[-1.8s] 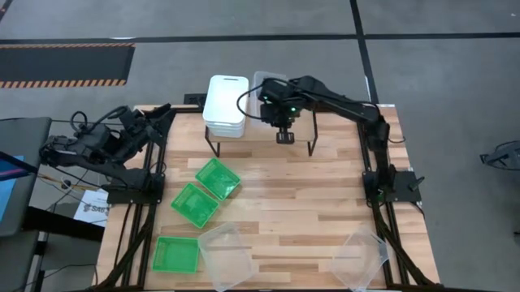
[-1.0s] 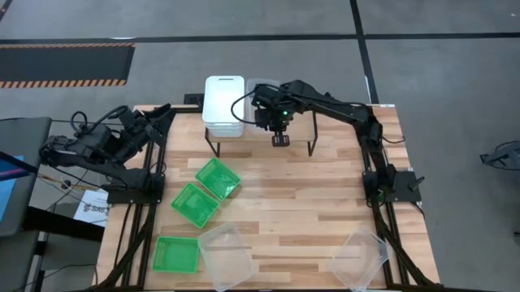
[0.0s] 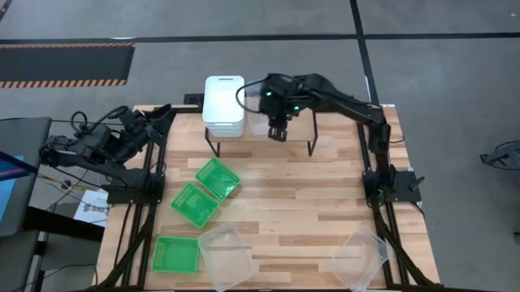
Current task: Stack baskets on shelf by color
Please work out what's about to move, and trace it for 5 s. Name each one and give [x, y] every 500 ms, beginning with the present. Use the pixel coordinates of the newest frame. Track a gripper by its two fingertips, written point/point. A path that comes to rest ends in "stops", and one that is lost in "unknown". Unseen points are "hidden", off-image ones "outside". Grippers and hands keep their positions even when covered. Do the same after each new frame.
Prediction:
robot's right gripper: [270, 124]/[272, 115] [290, 101]/[295, 96] [291, 108]/[295, 104] [288, 112]/[293, 108] [290, 108]/[296, 105] [297, 100]/[302, 97] [323, 111]/[329, 108] [300, 120]/[305, 118] [286, 119]/[291, 117] [280, 123]/[285, 121] [316, 160]/[321, 158]

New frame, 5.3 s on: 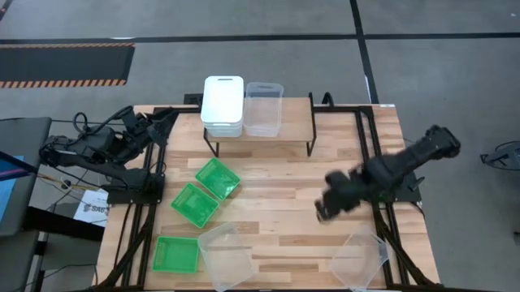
clear plastic basket: [359, 259] [359, 259] [358, 257] [353, 248] [353, 246] [350, 245] [340, 234] [328, 204] [319, 98] [272, 72] [268, 86]
robot's left gripper: [173, 108]/[178, 111] [165, 102]/[173, 104] stops
robot's right gripper: [328, 214]/[338, 210] [334, 288]/[345, 281] [331, 289]/[342, 281] [327, 274]/[337, 266] [320, 262]/[329, 253] [337, 279]/[344, 267] [334, 267]/[338, 261] [309, 220]/[309, 220] [299, 123]/[299, 123] [265, 102]/[265, 102] [261, 118]/[261, 118]

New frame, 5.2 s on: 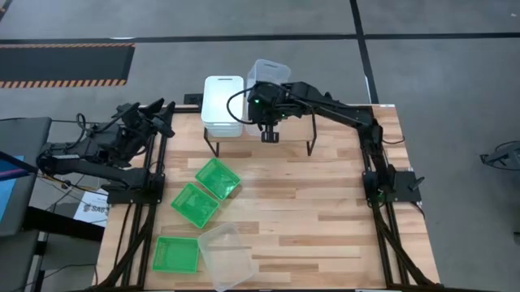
clear plastic basket: [266, 91] [266, 95] [264, 98] [264, 99] [264, 99] [264, 101] [263, 104] stops
robot's left gripper: [165, 99]/[174, 102] [165, 99]/[174, 102] [165, 100]/[175, 102] [165, 100]/[175, 102] [165, 99]/[174, 102] [165, 99]/[174, 102] [165, 99]/[174, 102] [175, 104]/[182, 109] [197, 131]/[201, 138] [201, 152]/[203, 161] [199, 152]/[202, 163]
robot's right gripper: [261, 119]/[261, 119] [261, 123]/[261, 121] [257, 123]/[258, 117] [255, 122]/[256, 113] [261, 88]/[265, 78] [259, 75]/[265, 67] [261, 71]/[266, 64] [267, 84]/[271, 76] [252, 186]/[251, 176] [247, 266]/[243, 252] [240, 290]/[235, 273]

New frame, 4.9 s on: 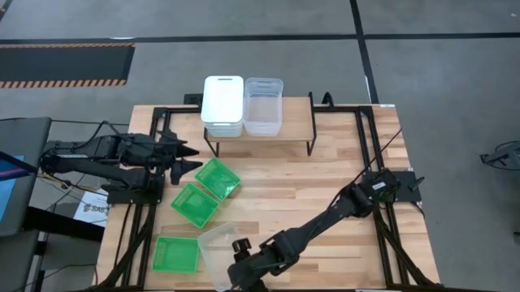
clear plastic basket: [226, 256] [226, 256] [241, 238] [254, 172] [266, 107] [268, 83] [262, 87] [265, 89] stops
robot's left gripper: [199, 153]/[202, 163] [199, 153]/[202, 163] [198, 149]/[202, 159] [199, 148]/[203, 156] [200, 142]/[204, 148] [199, 138]/[203, 145] stops
robot's right gripper: [241, 290]/[235, 274] [244, 288]/[238, 272] [257, 264]/[257, 263] [271, 255]/[271, 255] [265, 145]/[265, 145] [266, 108]/[266, 108] [266, 118]/[266, 118] [268, 121]/[268, 121] [272, 119]/[272, 119] [272, 119]/[272, 117] [275, 119]/[275, 115]

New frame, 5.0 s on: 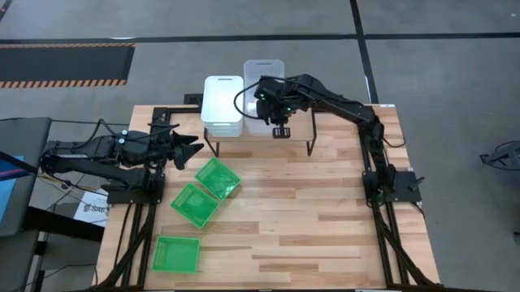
clear plastic basket: [264, 92] [264, 93] [265, 94] [266, 94] [266, 95] [266, 96] [266, 96] [266, 98] [265, 101] stops
robot's left gripper: [198, 137]/[203, 144] [198, 137]/[203, 144] [198, 137]/[203, 144] [198, 137]/[203, 144] [197, 136]/[203, 142] [197, 136]/[202, 142] [197, 136]/[202, 142] [196, 136]/[201, 142] [195, 136]/[201, 142] [200, 164]/[202, 171] [196, 170]/[200, 177]
robot's right gripper: [275, 119]/[275, 115] [278, 119]/[277, 112] [276, 123]/[276, 114] [277, 119]/[277, 110] [275, 118]/[275, 110] [270, 116]/[270, 107] [259, 61]/[262, 54] [261, 66]/[264, 60] [260, 67]/[263, 61] [257, 116]/[260, 105] [241, 188]/[239, 176]

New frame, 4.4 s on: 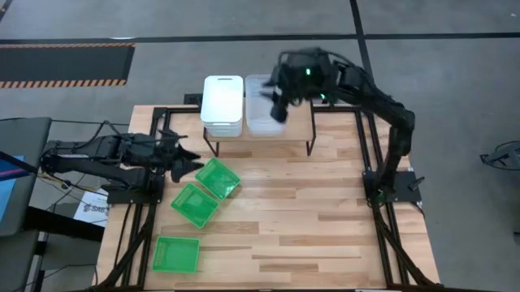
green plastic basket: [218, 178] [218, 178] [218, 178] [218, 178] [225, 177] [235, 164] [268, 124] [318, 71] [310, 90] [300, 103] [294, 107]
robot's left gripper: [201, 157]/[204, 164] [196, 170]/[201, 177] [192, 164]/[197, 171] [188, 156]/[193, 162] [188, 154]/[193, 160] [188, 153]/[193, 159] [187, 150]/[193, 156] stops
robot's right gripper: [259, 94]/[262, 85] [243, 182]/[242, 169] [232, 199]/[228, 189] [233, 197]/[228, 189] [239, 191]/[237, 189] [245, 188]/[245, 188] [283, 115]/[283, 115] [308, 98]/[308, 98] [304, 116]/[304, 116] [296, 127]/[296, 127] [296, 128]/[296, 127]

